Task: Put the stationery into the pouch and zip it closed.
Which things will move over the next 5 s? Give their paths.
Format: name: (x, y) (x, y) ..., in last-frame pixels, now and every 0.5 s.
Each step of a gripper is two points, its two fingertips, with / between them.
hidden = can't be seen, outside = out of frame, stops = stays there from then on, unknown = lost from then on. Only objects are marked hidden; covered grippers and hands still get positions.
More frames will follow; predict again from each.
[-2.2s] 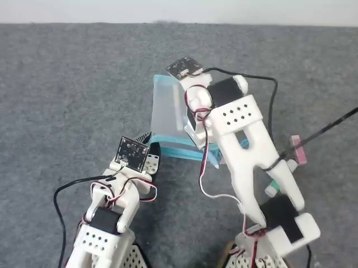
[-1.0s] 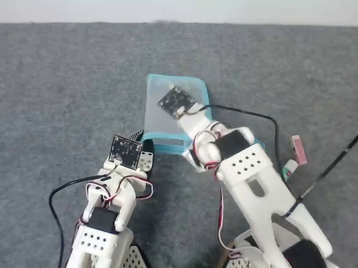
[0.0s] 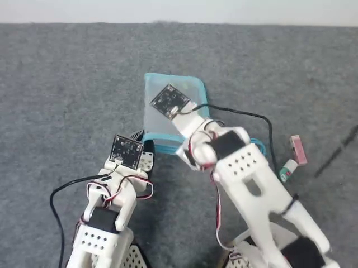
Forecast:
right gripper: (178, 118)/(186, 113) (180, 124)/(189, 119) (181, 121)/(189, 116) (208, 122)/(216, 117) (259, 131)/(269, 129) (294, 139)/(308, 139) (295, 139)/(311, 140) (293, 138)/(309, 140) (292, 137)/(308, 140) (296, 140)/(309, 144) (300, 143)/(309, 147)

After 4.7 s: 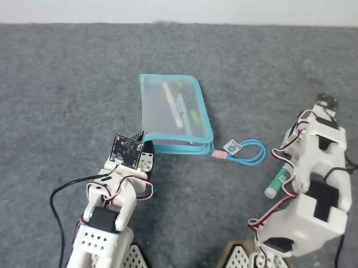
translucent blue zip pouch: (175, 114) (175, 114) (175, 114) (175, 114) (173, 113) (168, 111) (164, 108) (162, 106) (168, 110) stops
pink eraser: hidden hidden hidden (224, 148) (189, 174) hidden hidden hidden (173, 121) stops
green and white glue stick: (280, 179) (280, 179) (280, 179) hidden (280, 179) (280, 179) (280, 179) (280, 179) (280, 179) (281, 177) (282, 164)
cream white pen: (172, 104) (172, 104) (172, 104) (172, 104) (172, 104) hidden hidden (158, 97) (166, 99) stops
light blue pen: (185, 117) (185, 117) (185, 117) (185, 117) (185, 117) hidden hidden hidden hidden (182, 109) (182, 109)
green and black pen: (189, 104) (189, 104) (189, 104) (189, 104) (189, 104) hidden hidden hidden hidden (182, 98) (182, 98)
right gripper: (299, 143)/(309, 146) (300, 143)/(309, 147) (313, 118)/(323, 122) (220, 147)/(227, 140) (179, 166)/(185, 158) (165, 129)/(172, 122) (161, 118)/(171, 110) (161, 110)/(172, 102) (191, 117)/(200, 112) (254, 145)/(265, 142) (264, 145)/(275, 140)

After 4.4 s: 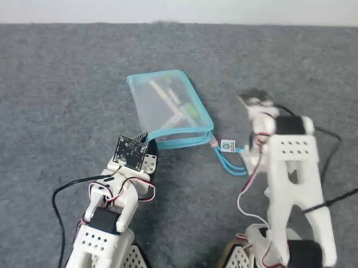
green and white glue stick: (280, 179) (282, 166) (284, 153) (286, 140) (287, 142) (286, 140) (285, 140) (285, 140) (279, 140) (247, 146) (216, 152)
right gripper: (252, 145)/(263, 142) (262, 145)/(273, 141) (272, 145)/(283, 140) (281, 145)/(293, 138) (284, 147)/(295, 141) (289, 149)/(298, 141) (291, 149)/(299, 140) (290, 149)/(296, 139) (282, 149)/(289, 140) (250, 154)/(257, 145) (218, 160)/(225, 151)

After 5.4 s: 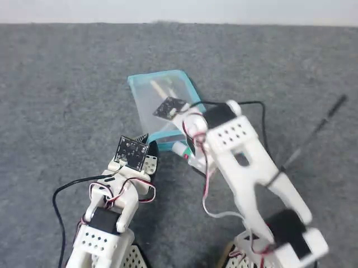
translucent blue zip pouch: (169, 110) (165, 108) (161, 106) (162, 106) (157, 110) (157, 111) (156, 109) (168, 108) (166, 110) stops
pink eraser: (173, 122) (162, 117) (151, 112) (145, 105) (139, 100) (139, 99) (138, 98) (141, 87) stops
green and white glue stick: (190, 156) hidden hidden (169, 109) (159, 110) (159, 111) (157, 107) (150, 90) stops
cream white pen: (166, 99) (161, 98) (157, 96) (157, 96) (159, 100) (160, 100) (157, 99) (167, 98) (167, 100) stops
light blue pen: (182, 109) hidden hidden hidden (172, 108) (171, 109) (170, 106) (178, 104) (178, 106) stops
green and black pen: (182, 98) hidden hidden hidden (173, 98) (173, 99) (171, 97) (181, 98) (180, 100) stops
left gripper: (149, 133)/(154, 138) (148, 133)/(153, 138) (146, 132)/(153, 138) (146, 132)/(153, 138) (128, 131)/(134, 135) (125, 130)/(130, 135) (130, 130)/(135, 135) (138, 133)/(143, 137) (134, 130)/(139, 135) (131, 128)/(136, 133) (131, 128)/(136, 133)
right gripper: (192, 164)/(199, 155) (183, 144)/(192, 135) (174, 125)/(185, 115) (170, 111)/(182, 102) (189, 132)/(202, 123) (186, 146)/(202, 135) (184, 139)/(193, 132) (194, 133)/(199, 130) (194, 140)/(204, 132) (195, 145)/(210, 133) (196, 141)/(207, 131)

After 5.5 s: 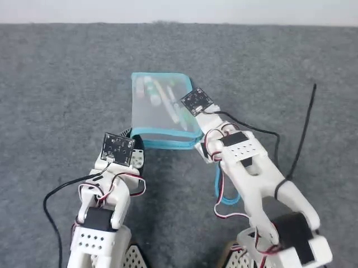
translucent blue zip pouch: (164, 111) (174, 117) (183, 125) (185, 126) (184, 127) (184, 127) (184, 124) (191, 102) (191, 102) (189, 109) (189, 112)
pink eraser: (140, 87) (161, 92) (180, 98) (183, 99) (180, 97) (180, 97) (179, 97) (189, 78) (192, 78) (189, 86) (188, 89)
green and white glue stick: (152, 91) (170, 98) (186, 105) (189, 106) (185, 104) (185, 104) (185, 103) (195, 85) (197, 86) (195, 93) (195, 96)
cream white pen: (166, 101) (180, 109) (192, 118) (193, 121) (190, 121) (190, 121) (191, 118) (199, 99) (200, 100) (198, 107) (198, 110)
light blue pen: (177, 107) (188, 116) (198, 125) (199, 126) (197, 126) (197, 126) (196, 124) (205, 105) (205, 106) (204, 112) (204, 115)
green and black pen: (180, 102) (195, 114) (205, 126) (207, 128) (205, 127) (205, 127) (205, 125) (212, 106) (212, 106) (211, 113) (210, 115)
left gripper: (131, 128)/(136, 133) (131, 127)/(136, 133) (131, 128)/(136, 134) (137, 130)/(141, 136) (136, 133)/(142, 140) (136, 133)/(142, 140) (135, 133)/(142, 139) (136, 136)/(152, 140) (156, 142)/(176, 152) (163, 143)/(178, 153) (152, 138)/(160, 144)
right gripper: (196, 138)/(202, 134) (179, 149)/(184, 145) (164, 162)/(168, 158) (160, 177)/(177, 156) (183, 179)/(213, 146) (184, 178)/(201, 134) (180, 162)/(192, 142) (191, 129)/(198, 120) (192, 124)/(196, 120) (192, 133)/(196, 129) (196, 137)/(200, 133)

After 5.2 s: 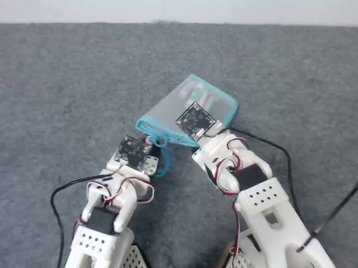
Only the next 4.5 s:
translucent blue zip pouch: (189, 113) (196, 113) (202, 114) (207, 115) (209, 116) (206, 127) stops
pink eraser: (187, 90) (190, 90) (193, 90) (195, 89) (196, 89) (195, 93) stops
green and white glue stick: (195, 97) (199, 96) (203, 96) (205, 96) (206, 95) (202, 100) stops
cream white pen: (199, 111) (203, 109) (208, 108) (212, 108) (213, 109) (209, 117) stops
light blue pen: (204, 116) (209, 115) (214, 113) (217, 113) (219, 114) (218, 121) stops
green and black pen: (210, 116) (215, 114) (220, 113) (223, 112) (224, 113) (224, 119) stops
left gripper: (148, 137)/(152, 140) (145, 137)/(150, 141) (143, 138)/(148, 141) (139, 138)/(151, 144) (131, 137)/(162, 150) (129, 137)/(161, 150) (125, 132)/(156, 141) (121, 126)/(151, 133) (120, 123)/(148, 128) (124, 131)/(152, 137)
right gripper: (197, 138)/(202, 135) (206, 140)/(210, 136) (214, 141)/(218, 137) (221, 144)/(225, 140) (225, 150)/(231, 145) (227, 160)/(260, 130) (233, 164)/(258, 144) (239, 169)/(257, 158) (245, 171)/(256, 167) (248, 162)/(258, 159)

